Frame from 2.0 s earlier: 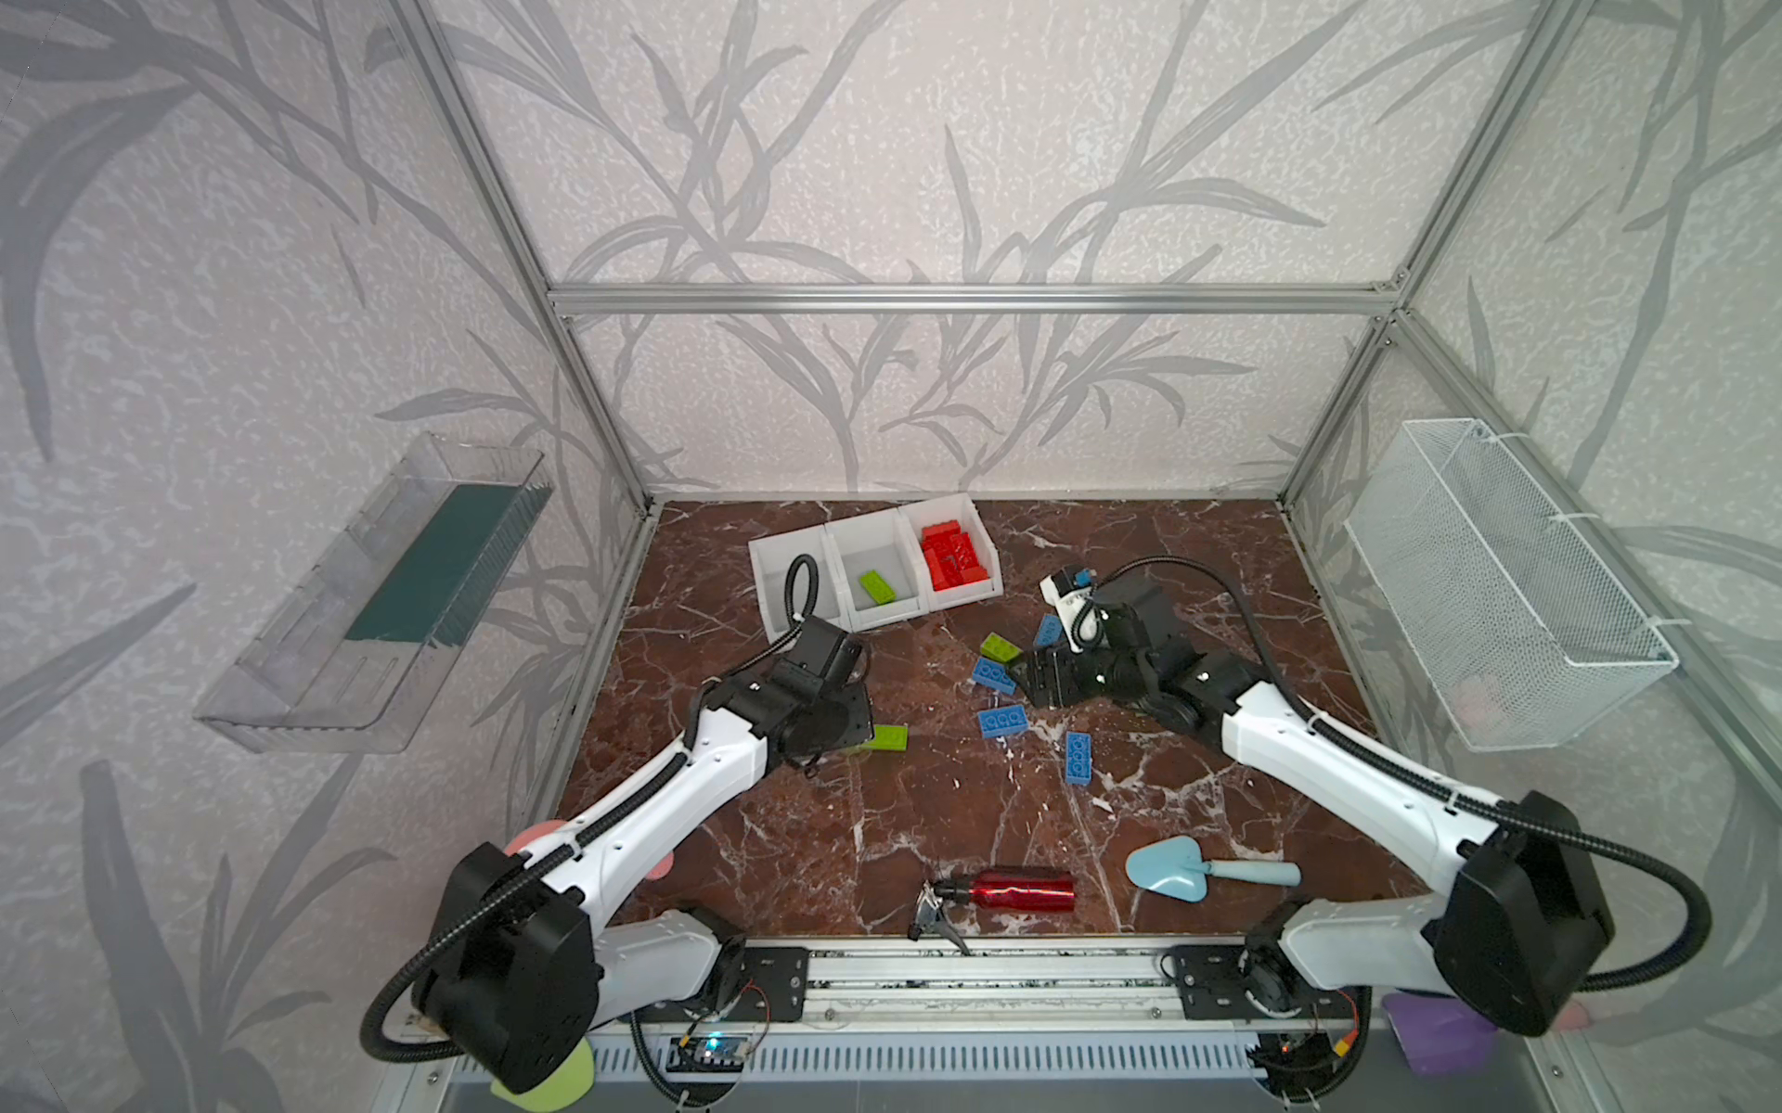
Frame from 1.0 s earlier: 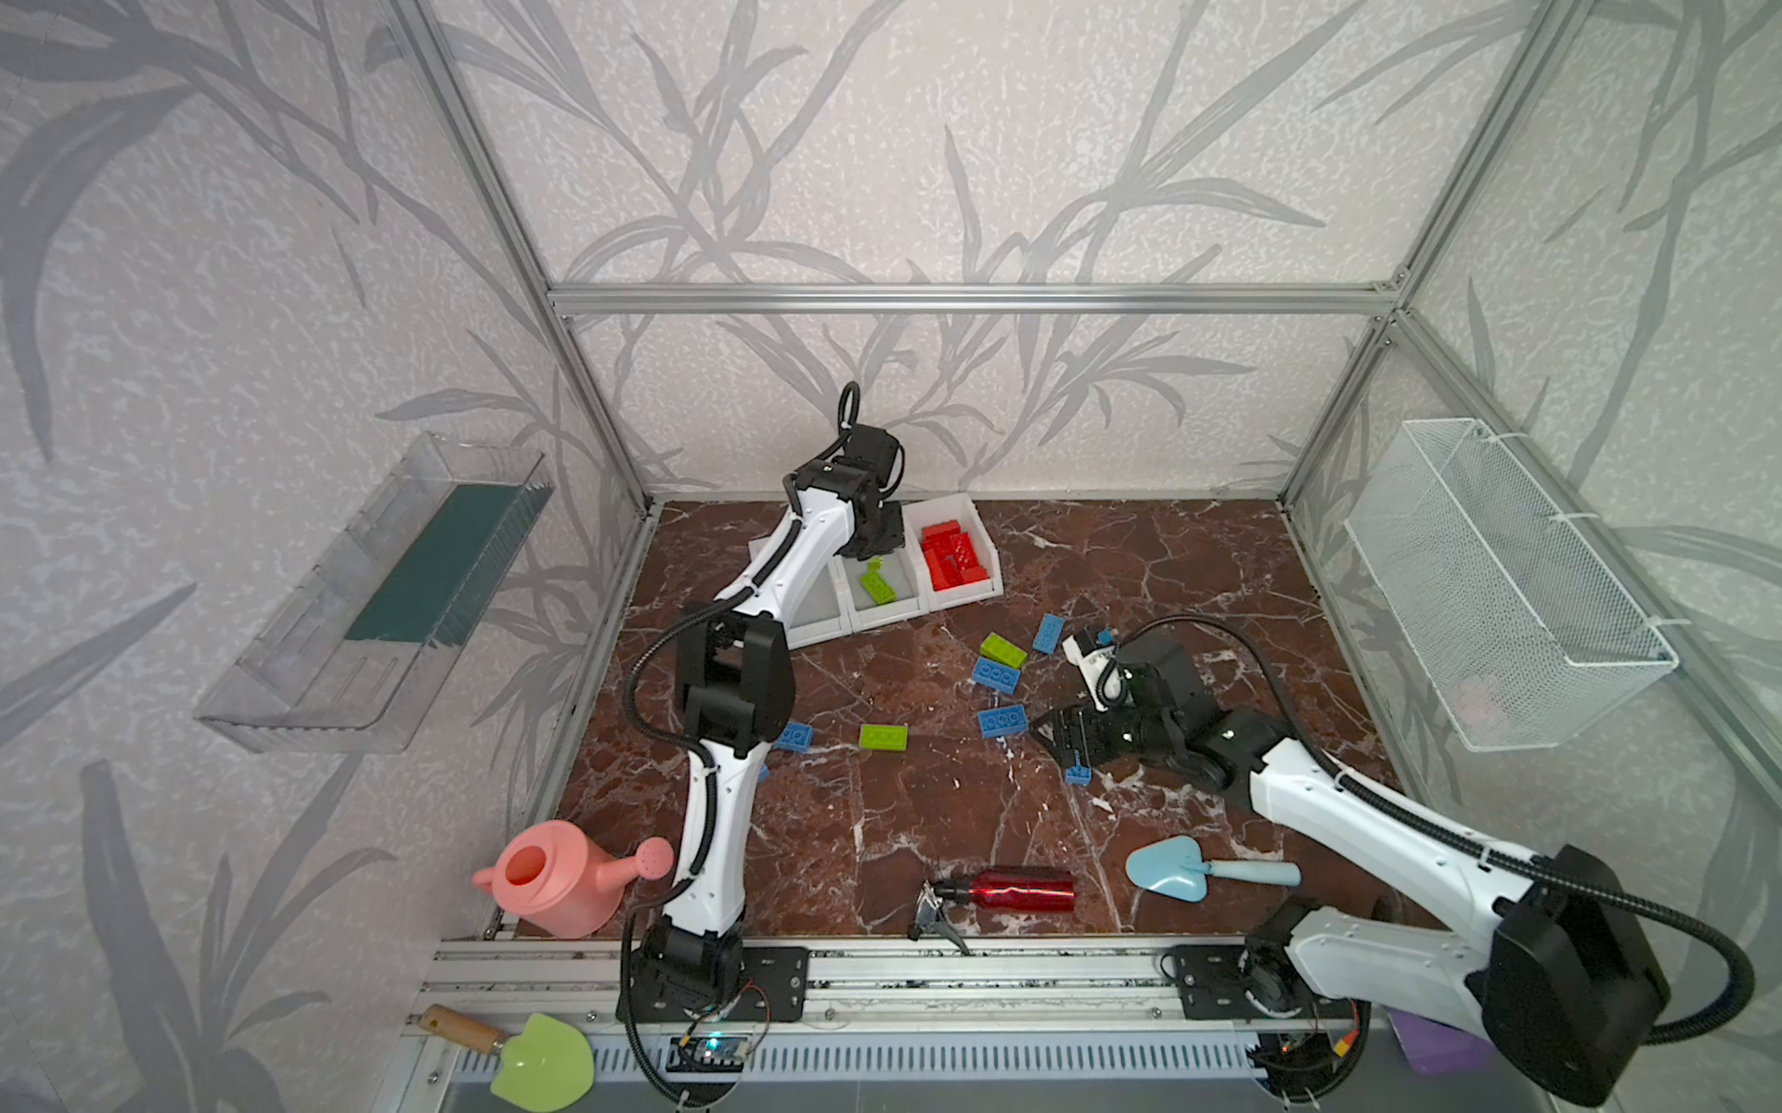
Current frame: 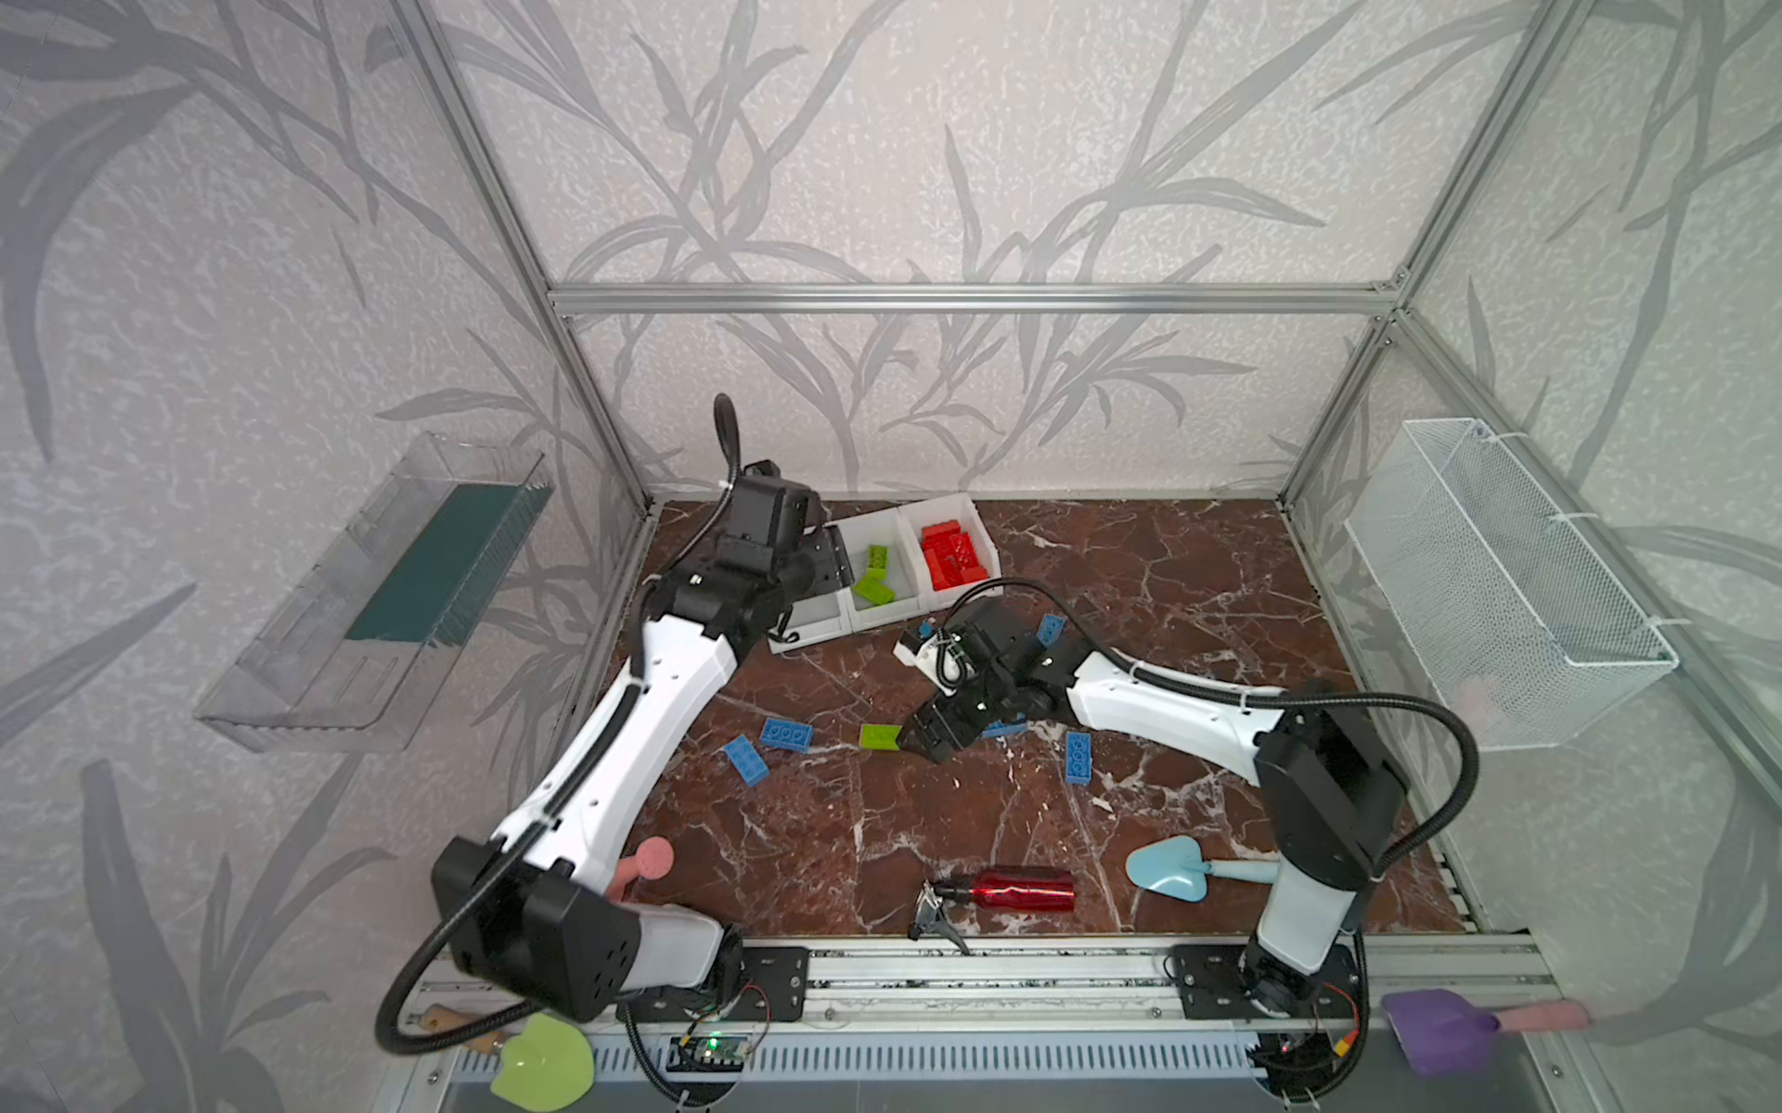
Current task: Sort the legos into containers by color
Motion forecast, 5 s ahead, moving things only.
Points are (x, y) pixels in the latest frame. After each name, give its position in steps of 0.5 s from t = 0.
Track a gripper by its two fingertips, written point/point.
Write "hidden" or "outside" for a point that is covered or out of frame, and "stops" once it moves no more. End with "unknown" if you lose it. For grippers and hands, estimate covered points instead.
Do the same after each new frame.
green lego brick: (883, 737) (883, 737) (883, 737) (878, 730) (866, 633) (852, 547) (889, 578) (897, 588) hidden hidden hidden
robot's left gripper: (785, 565)/(839, 550) (723, 647)/(797, 623) (705, 689)/(781, 663) (703, 689)/(779, 663) (699, 704)/(774, 675) (698, 706)/(774, 678) (703, 707)/(779, 679) (773, 677)/(844, 659) (855, 647)/(922, 643) (930, 625)/(992, 636) (966, 633)/(1021, 655)
robot's right gripper: (900, 743)/(938, 708) (873, 755)/(901, 712) (881, 762)/(901, 725) (882, 751)/(891, 733) (863, 670)/(877, 656) (846, 542)/(862, 534) (844, 547)/(877, 534) (891, 552)/(932, 541) (1033, 597)/(1075, 597) (1082, 677)/(1128, 675) (1100, 701)/(1148, 695)

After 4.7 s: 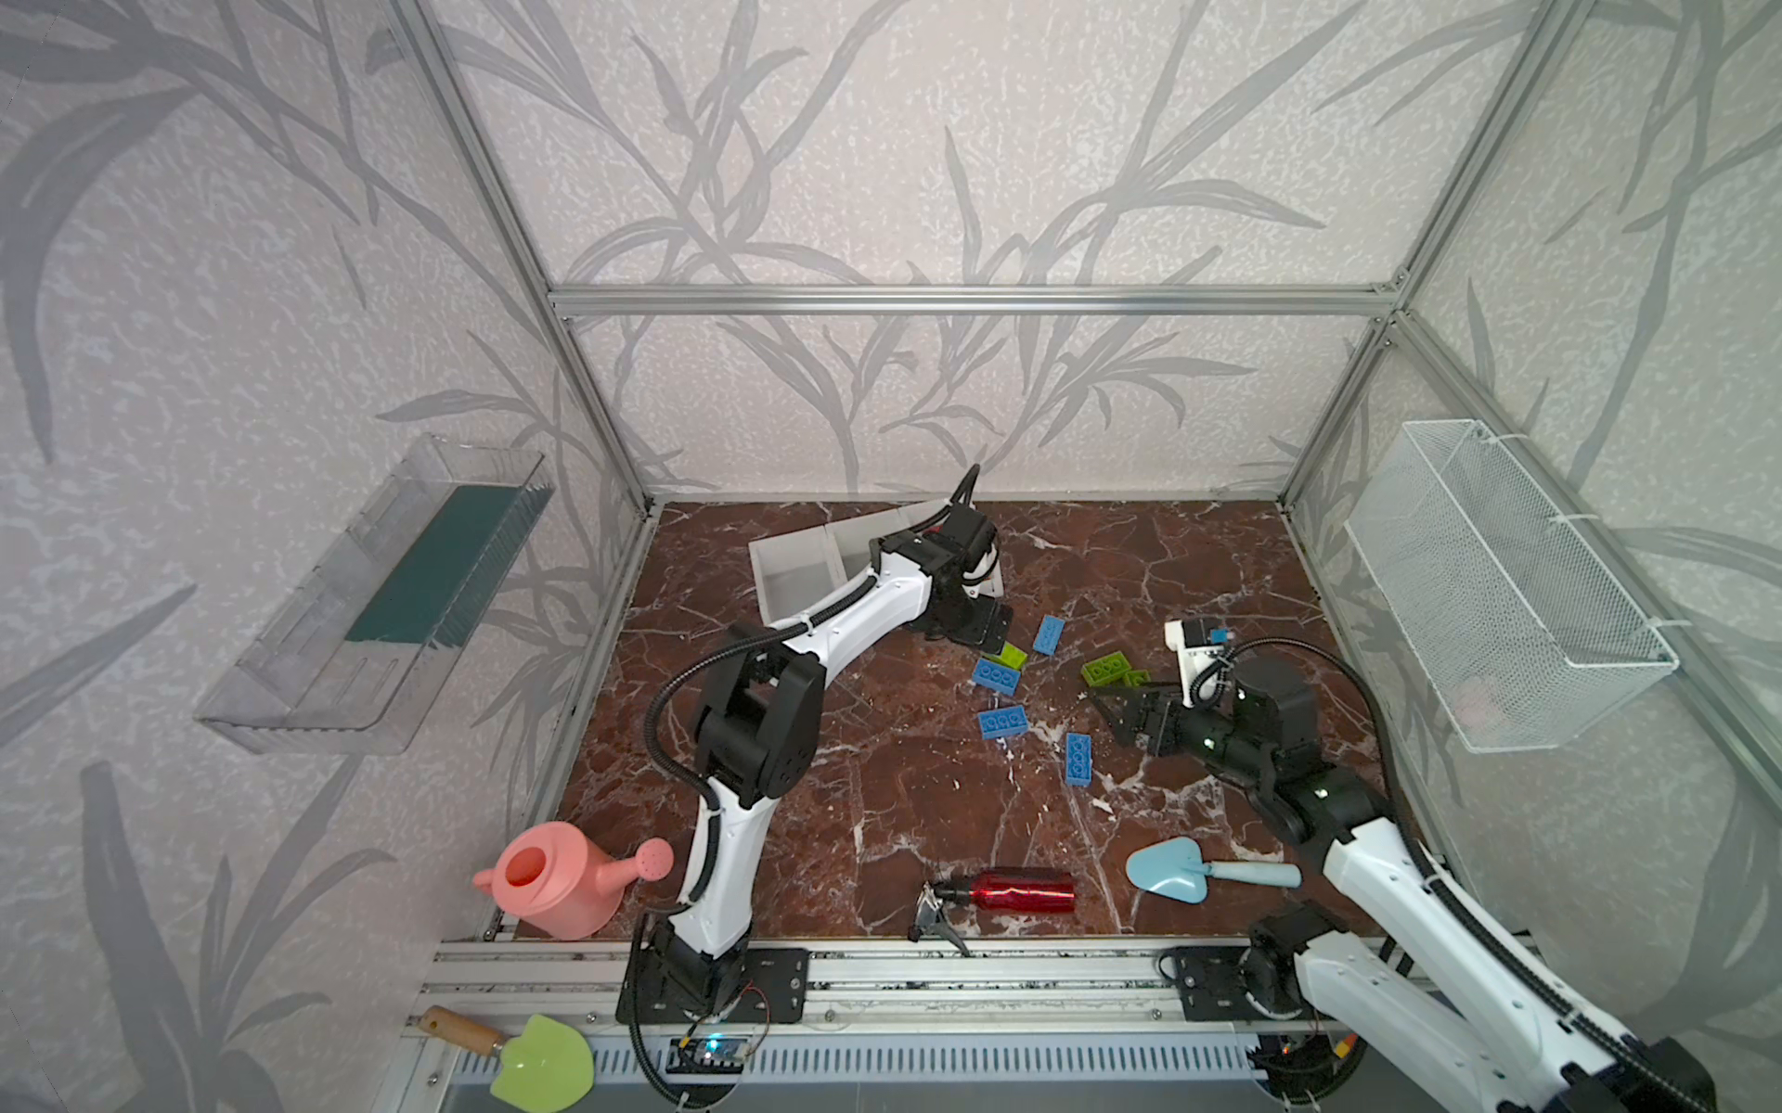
green lego brick: (1002, 651) hidden hidden hidden hidden (869, 574) stops
robot's left gripper: (943, 627)/(1002, 643) (971, 636)/(1023, 660) (988, 647)/(1025, 668) (988, 649)/(1020, 668) (904, 557)/(943, 566) (850, 550)/(887, 549) (838, 547)/(891, 543) (827, 552)/(889, 542) (806, 653)/(870, 645) (792, 690)/(856, 683) (792, 686)/(856, 680)
robot's right gripper: (1092, 691)/(1138, 687) (1103, 708)/(1151, 701) (1107, 719)/(1157, 712) (1108, 721)/(1158, 713) (1102, 718)/(1152, 713) (1099, 716)/(1149, 712) (1103, 705)/(1155, 703) (1108, 670)/(1170, 680) (1068, 636)/(1128, 636) (1074, 667)/(1129, 661) (1079, 670)/(1119, 664)

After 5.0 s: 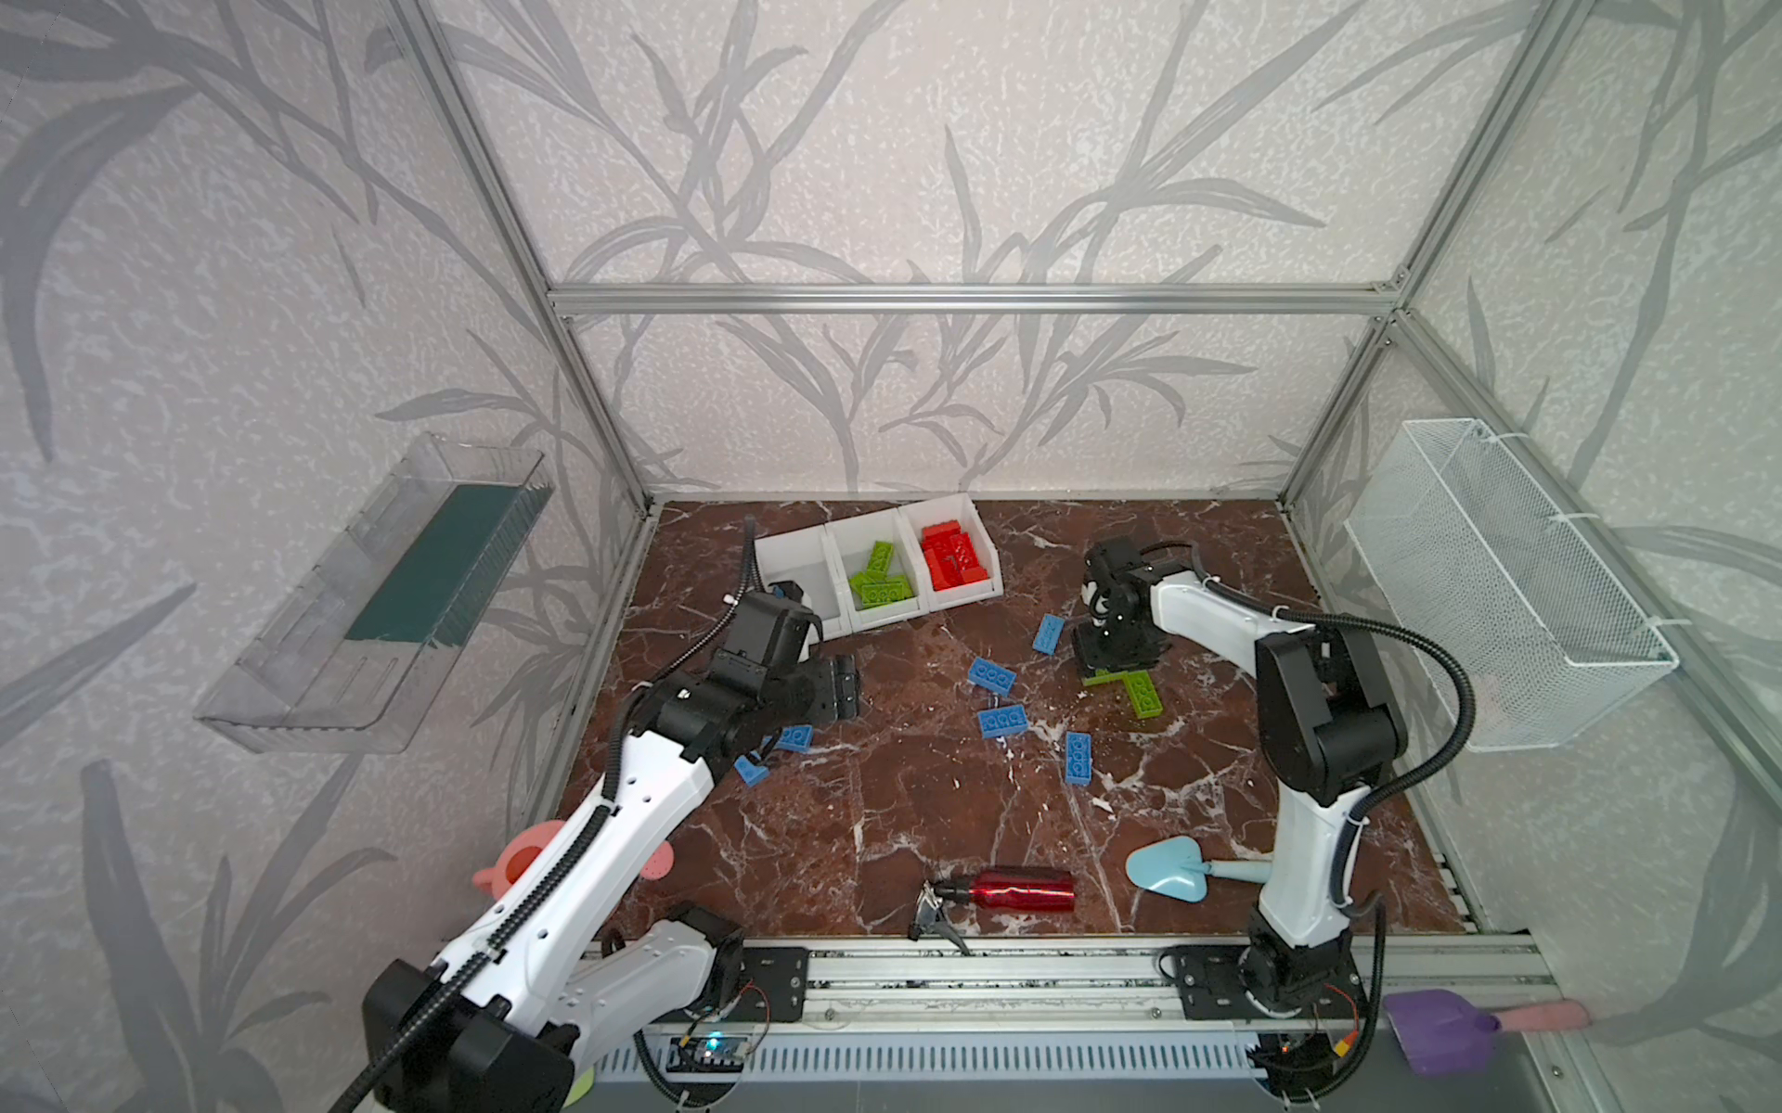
green lego brick: (1105, 671) hidden (883, 556) (883, 574) stops
green lego brick: (1142, 693) (1142, 693) hidden hidden hidden hidden (1142, 693) (1140, 697) (1110, 678) (989, 593) (896, 551)
robot's left gripper: (793, 687)/(856, 680) (753, 687)/(829, 673) (748, 709)/(824, 695) (742, 722)/(818, 709) (772, 715)/(846, 708) (871, 665)/(940, 667) (888, 684)/(955, 681) (879, 692)/(946, 689) (858, 680)/(928, 676) (758, 666)/(837, 652) (716, 728)/(794, 701)
robot's right gripper: (1079, 670)/(1120, 664) (991, 610)/(1029, 601) (874, 537)/(909, 527) (853, 545)/(896, 536) (866, 549)/(913, 541) (1035, 544)/(1084, 549) (1115, 679)/(1172, 687) (1117, 699)/(1151, 704) (1110, 695)/(1131, 698) (975, 589)/(993, 589) (883, 565)/(898, 566)

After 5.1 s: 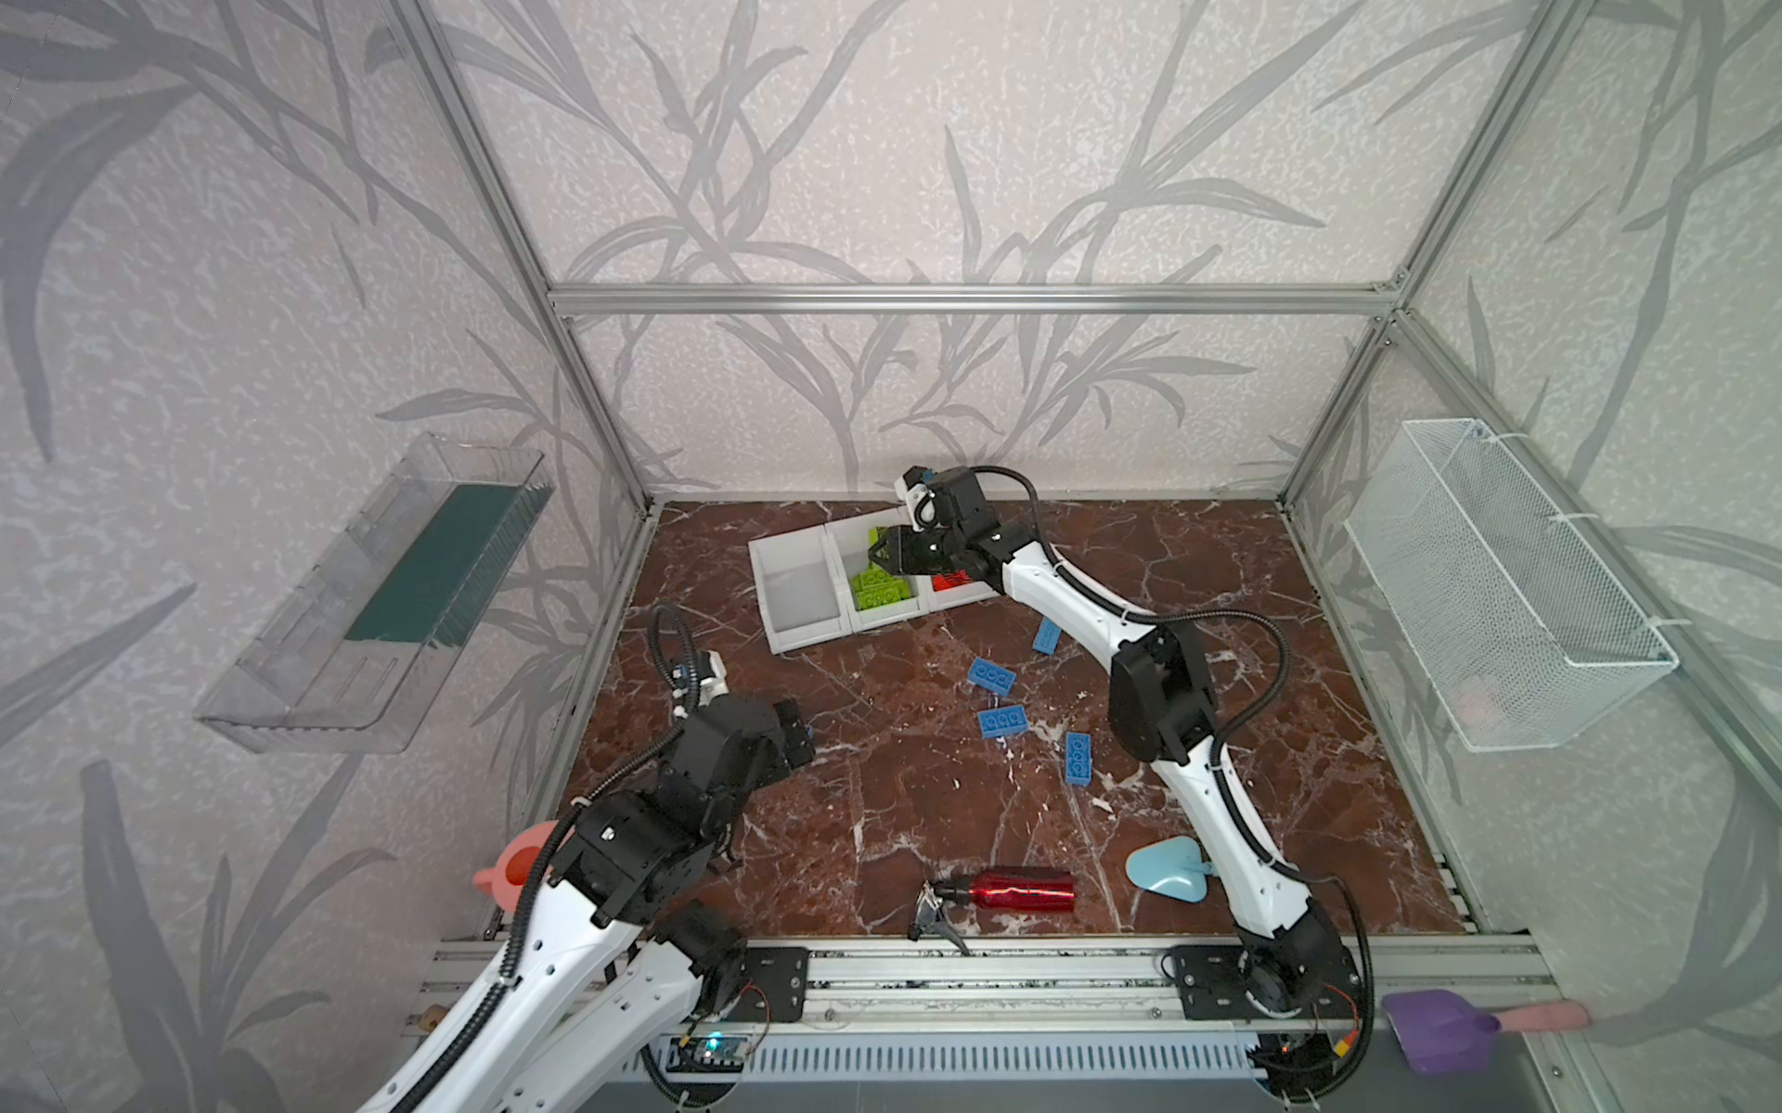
blue lego brick: hidden hidden hidden hidden hidden (791, 733) hidden (794, 587) (787, 587) hidden hidden
robot's left gripper: (718, 736)/(795, 707) (729, 754)/(804, 723) (741, 763)/(811, 728) (759, 768)/(816, 732) (768, 755)/(808, 724) (780, 730)/(798, 716) (780, 669)/(799, 657) (779, 584)/(798, 574) (770, 575)/(804, 560) (744, 574)/(802, 544) (720, 645)/(790, 612)
robot's right gripper: (869, 552)/(887, 553) (852, 543)/(884, 545) (878, 535)/(914, 532) (969, 582)/(1009, 575) (1012, 646)/(1053, 635) (1031, 685)/(1073, 672) (1036, 691)/(1077, 677) (1044, 699)/(1086, 684) (1052, 710)/(1098, 697) (1011, 715)/(1074, 695) (970, 715)/(1034, 698)

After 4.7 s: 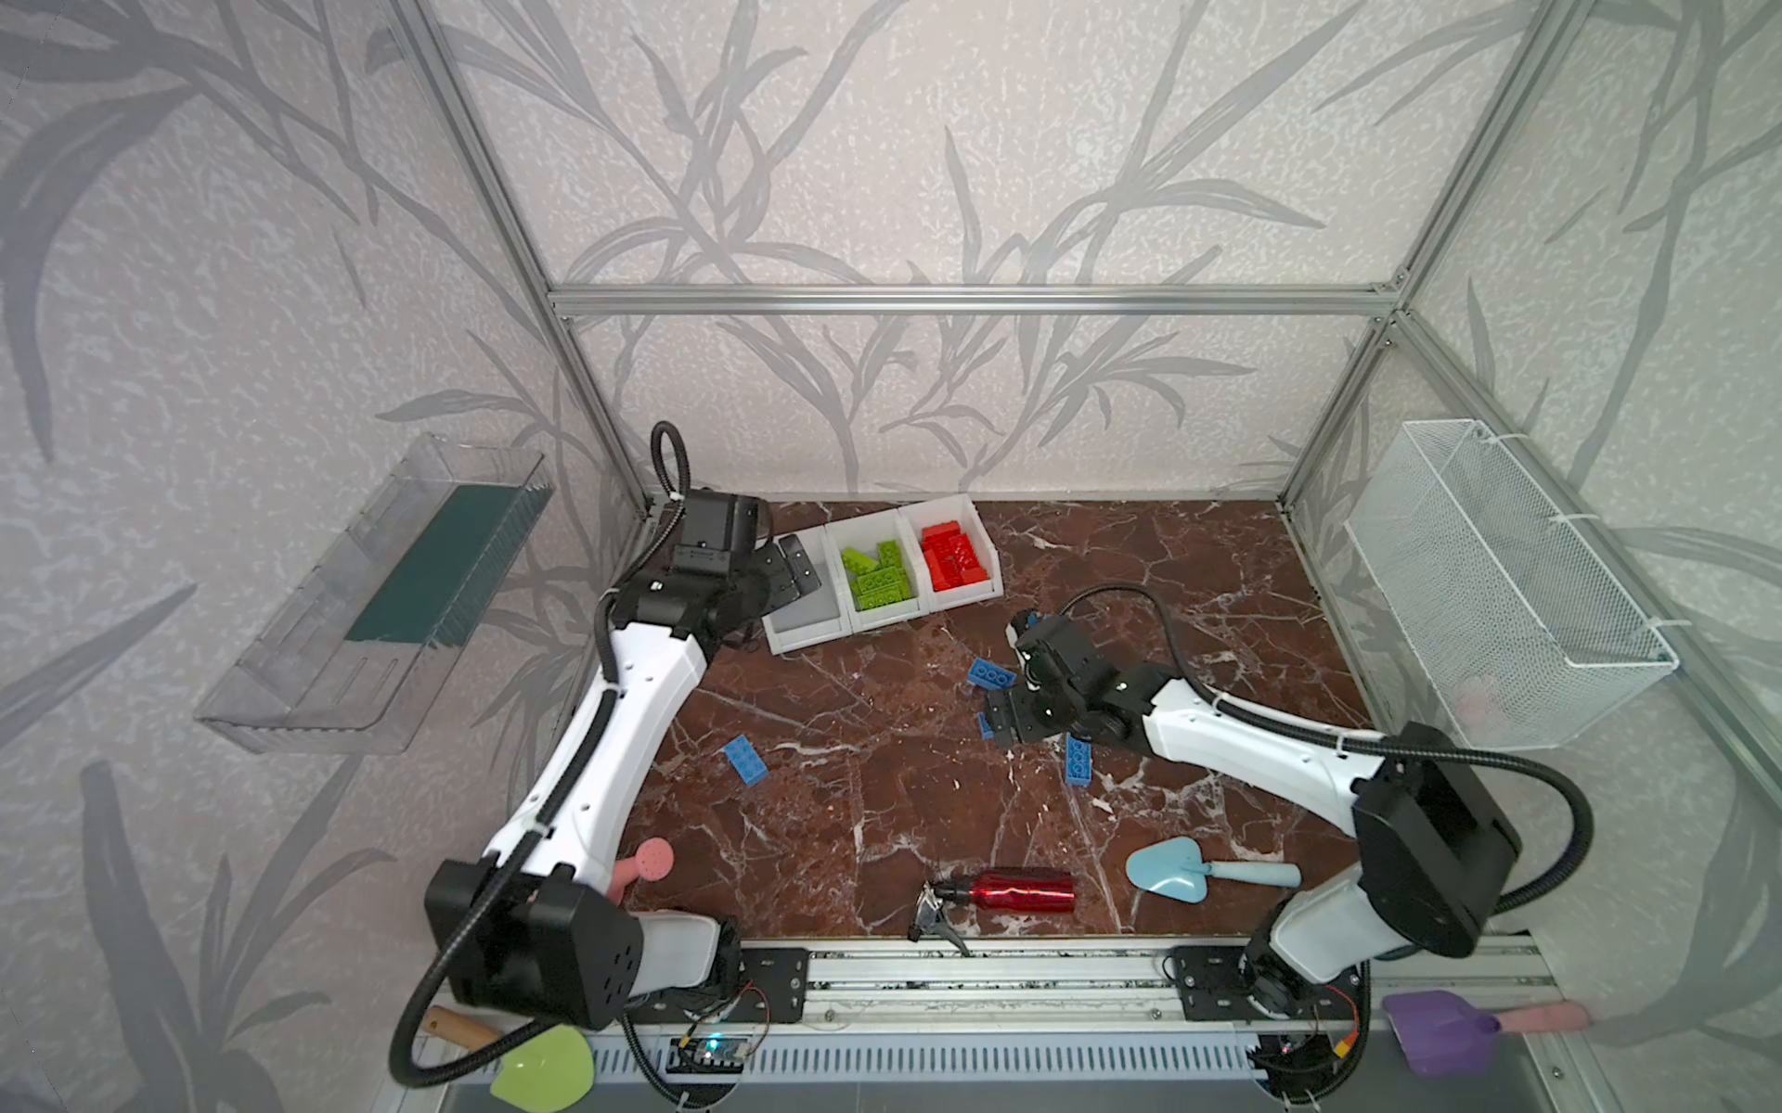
blue lego brick: (1002, 721) hidden hidden hidden hidden (799, 584) (804, 596) stops
robot's left gripper: (734, 599)/(801, 565) (716, 666)/(787, 634) (712, 687)/(785, 657) (710, 693)/(783, 663) (710, 747)/(778, 709) (745, 771)/(801, 729) (751, 783)/(806, 738) (731, 792)/(788, 746) (722, 783)/(771, 743) (736, 775)/(768, 748) (744, 761)/(764, 745)
robot's right gripper: (987, 714)/(1051, 695) (975, 723)/(1036, 708) (983, 727)/(1024, 718) (922, 673)/(963, 662) (809, 588)/(845, 576) (782, 579)/(815, 575) (769, 562)/(817, 561) (785, 553)/(834, 547) (901, 554)/(946, 545) (975, 618)/(1020, 608) (991, 633)/(1037, 622)

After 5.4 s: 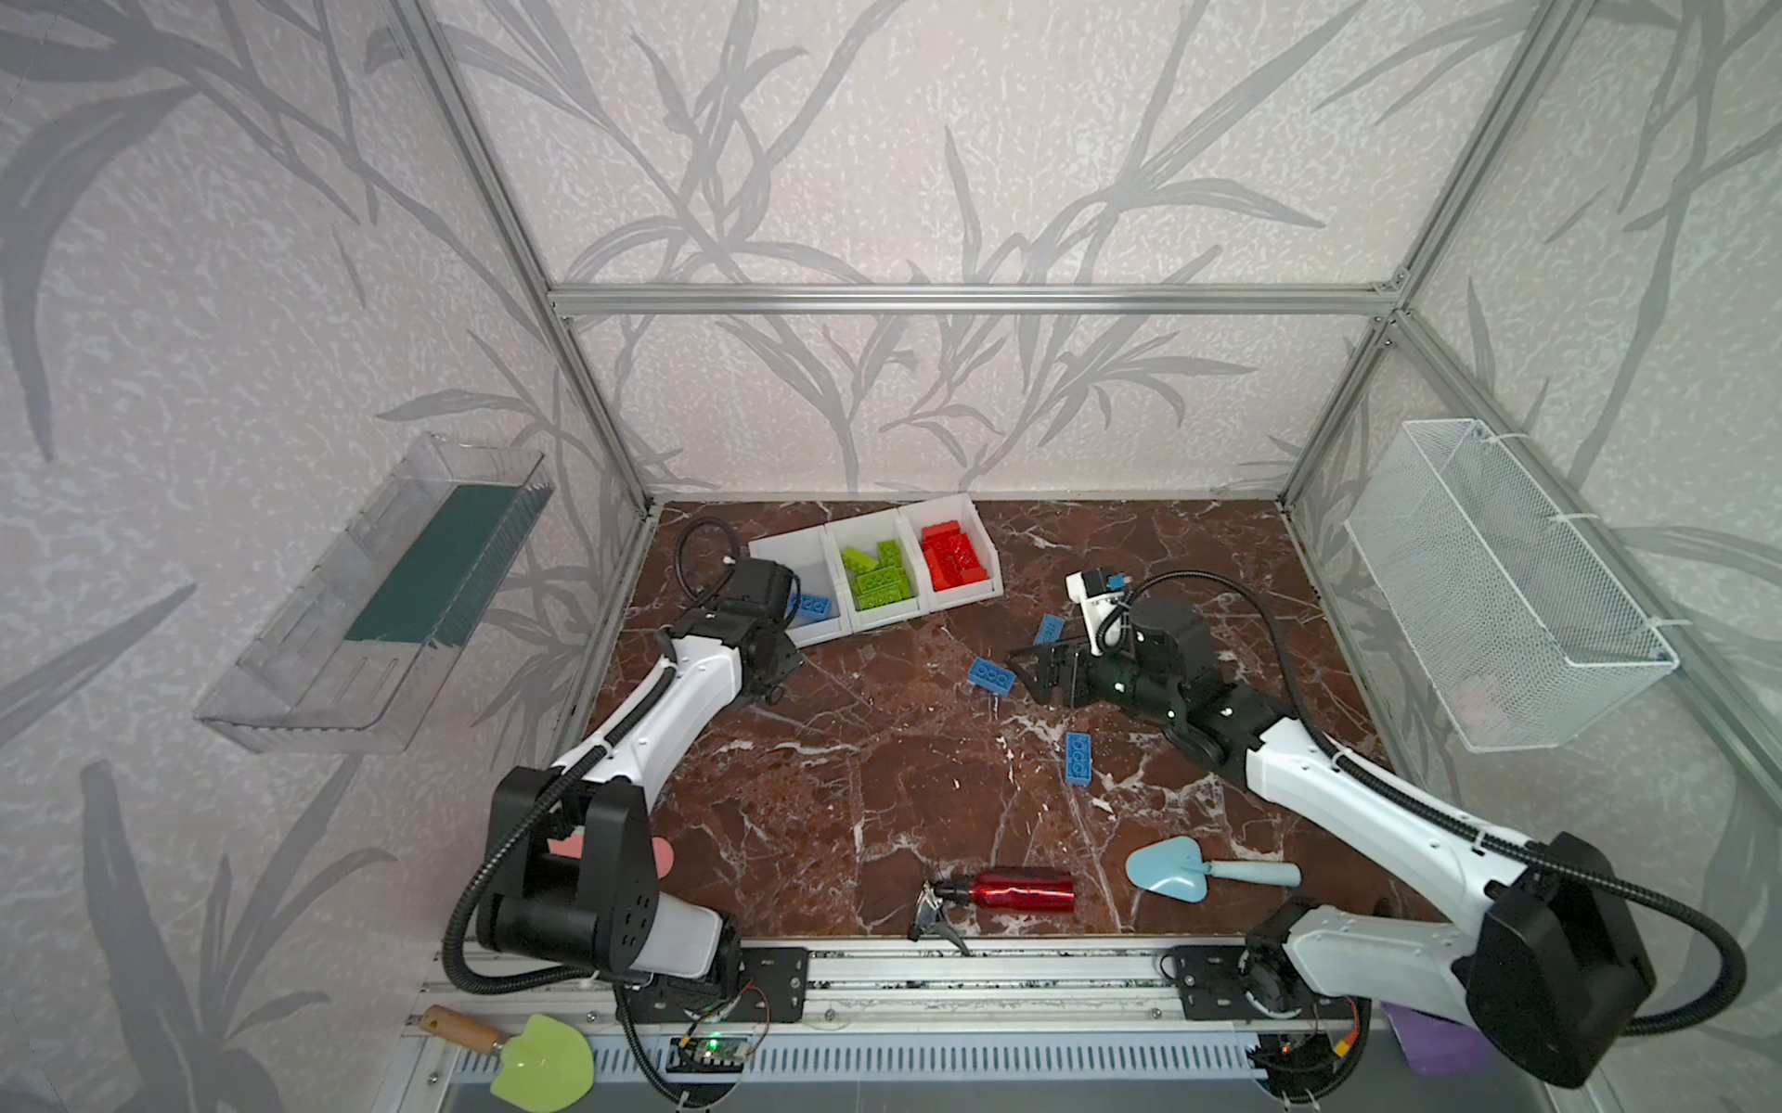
blue lego brick: hidden (833, 748) (833, 748) (833, 748) (848, 751) (865, 691) hidden hidden (806, 588) stops
robot's left gripper: (750, 683)/(771, 668) (775, 590)/(796, 578) (786, 688)/(838, 668) (802, 756)/(855, 744) (833, 751)/(859, 745) (851, 691)/(871, 687) (812, 601)/(831, 595) (802, 578)/(820, 572) (781, 574)/(821, 560) (773, 599)/(816, 577) (757, 672)/(803, 649)
robot's right gripper: (1006, 657)/(1052, 647) (1021, 686)/(1070, 677) (1022, 694)/(1072, 683) (1020, 697)/(1069, 687) (1020, 698)/(1070, 688) (1021, 698)/(1070, 688) (1021, 707)/(1075, 694) (1021, 713)/(1075, 698) (1017, 712)/(1072, 697) (982, 681)/(1032, 660) (975, 691)/(1016, 665)

